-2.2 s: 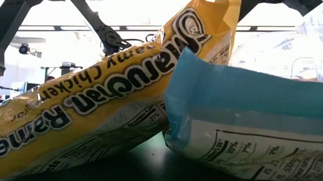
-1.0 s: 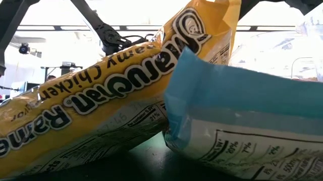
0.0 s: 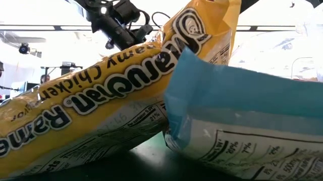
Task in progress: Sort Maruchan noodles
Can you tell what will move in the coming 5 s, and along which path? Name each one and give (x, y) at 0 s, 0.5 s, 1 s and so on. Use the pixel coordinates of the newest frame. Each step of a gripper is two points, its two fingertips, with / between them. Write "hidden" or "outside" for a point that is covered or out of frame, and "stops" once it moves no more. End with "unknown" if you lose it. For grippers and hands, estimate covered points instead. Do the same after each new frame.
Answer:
robot's left gripper: (151, 69)/(152, 68) (149, 78)/(151, 77) (172, 94)/(174, 93) (165, 99)/(167, 98) (155, 112)/(156, 111) (139, 124)/(141, 123) (139, 124)/(141, 123) (139, 124)/(141, 123) (139, 124)/(141, 123) (136, 127)/(137, 126) (135, 127)/(137, 126)
robot's right gripper: (168, 87)/(169, 88) (171, 86)/(171, 86) (184, 98)/(188, 101) (180, 98)/(187, 101) (174, 95)/(181, 99) (172, 96)/(179, 100) (173, 96)/(181, 99) (171, 98)/(180, 102) (168, 110)/(176, 116) (170, 106)/(178, 112) (164, 100)/(171, 108)

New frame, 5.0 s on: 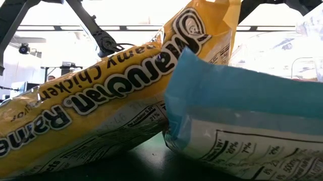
robot's left gripper: (135, 127)/(137, 126) (135, 127)/(136, 127) (135, 127)/(137, 127) (135, 127)/(137, 126) (135, 127)/(137, 127) (135, 127)/(137, 126) (135, 127)/(137, 126) (136, 127)/(138, 126) (142, 125)/(144, 124) stops
robot's right gripper: (164, 100)/(171, 108) (164, 97)/(170, 106) (167, 98)/(174, 106) (164, 102)/(171, 111) (155, 107)/(161, 118) (152, 100)/(158, 111) (150, 100)/(156, 111) (149, 95)/(157, 110) stops

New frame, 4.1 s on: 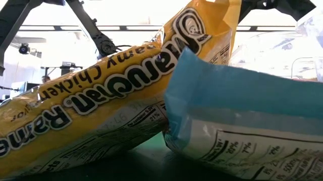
robot's left gripper: (142, 125)/(144, 124) (143, 125)/(145, 124) (143, 125)/(145, 123) (144, 125)/(145, 123) (145, 124)/(147, 123) (144, 114)/(146, 112) (136, 113)/(138, 111) (126, 116)/(128, 115) (122, 118)/(123, 117) (124, 118)/(125, 117) (125, 118)/(126, 117)
robot's right gripper: (149, 96)/(158, 111) (148, 95)/(157, 110) (148, 95)/(156, 109) (151, 103)/(160, 114) (153, 105)/(160, 115) (156, 108)/(161, 115) (157, 109)/(162, 114) (159, 110)/(161, 113) (163, 85)/(165, 89) (177, 42)/(178, 47) (218, 15)/(221, 21)

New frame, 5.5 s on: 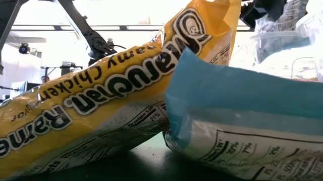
yellow Maruchan creamy chicken ramen packet: (110, 97) (110, 97) (110, 97) (110, 97) (110, 97) (110, 97) (110, 97) (110, 97) (112, 96) (122, 93) (126, 97)
blue-edged ramen packet: (262, 123) (262, 123) (262, 123) (262, 123) (262, 123) (262, 123) (262, 123) (262, 123) (261, 123) (255, 124) (250, 124)
noodle packet with white printed back: (282, 29) (284, 63) (288, 71) hidden hidden hidden hidden hidden hidden hidden hidden
robot's left gripper: (127, 120)/(128, 119) (127, 120)/(128, 119) (127, 120)/(129, 119) (131, 119)/(132, 118) (139, 114)/(140, 113) (157, 104)/(159, 102) (147, 94)/(150, 91) (98, 64)/(102, 59) (60, 42)/(76, 16) (44, 76)/outside (147, 107)/(172, 91)
robot's right gripper: (279, 34)/(283, 38) (291, 56)/(294, 59) (314, 72)/(316, 73) (296, 71)/(304, 75) (222, 44)/(228, 48) (187, 20)/(192, 23) (188, 23)/(192, 25) (189, 33)/(191, 39) (212, 17)/(212, 27) (226, 11)/(225, 24) (203, 57)/(204, 64)

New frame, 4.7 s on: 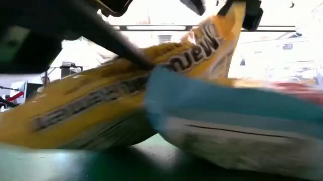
yellow Maruchan creamy chicken ramen packet: (126, 92) (126, 100) (126, 108) (126, 112) (126, 112) (126, 112) (126, 112) (128, 114) (144, 111) (159, 108) (162, 110)
blue-edged ramen packet: (252, 125) (249, 124) (246, 123) (245, 123) (245, 123) (245, 123) (245, 123) (245, 123) (254, 122) (263, 121) (263, 121)
clear plastic container: (274, 74) (270, 75) (267, 75) (270, 75) (274, 75) stops
robot's left gripper: (146, 64)/(189, 18) (155, 103)/(174, 92) (98, 55)/(115, 45) (70, 81)/(89, 71) (86, 91)/(105, 79) (94, 105)/(110, 95) (78, 103)/(93, 96) (80, 104)/(95, 98) (96, 103)/(112, 93) (117, 89)/(135, 73) (142, 101)/(158, 86)
robot's right gripper: (217, 19)/(216, 31) (194, 73)/(194, 78) (197, 70)/(197, 74) (172, 85)/(174, 85) (194, 77)/(195, 79) (171, 85)/(173, 88) (170, 111)/(173, 113) (170, 141)/(173, 141) (179, 148)/(178, 144) (179, 148)/(176, 144) (178, 148)/(174, 143)

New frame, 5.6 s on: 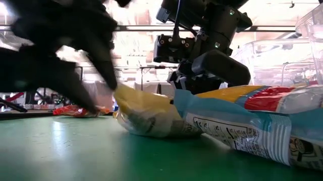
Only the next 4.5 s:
yellow Maruchan creamy chicken ramen packet: (155, 113) (159, 111) (146, 110) (145, 109) (144, 109) (143, 109) (143, 109) (143, 109) (149, 110) (150, 109)
robot's left gripper: (95, 112)/(115, 98) (72, 57)/(89, 40) (95, 70)/(109, 57) (104, 83)/(117, 69) (79, 92)/(90, 80) (96, 100)/(105, 80) (106, 94)/(112, 81) (110, 104)/(123, 78) (120, 120)/(137, 94) (114, 121)/(134, 95)
robot's right gripper: (179, 148)/(176, 144) (182, 150)/(180, 147) (167, 141)/(167, 140) (167, 141)/(168, 141) (168, 141)/(168, 141) (168, 141)/(169, 141) (168, 141)/(168, 141) (167, 140)/(167, 140) (163, 138)/(163, 138) (166, 140)/(167, 140)

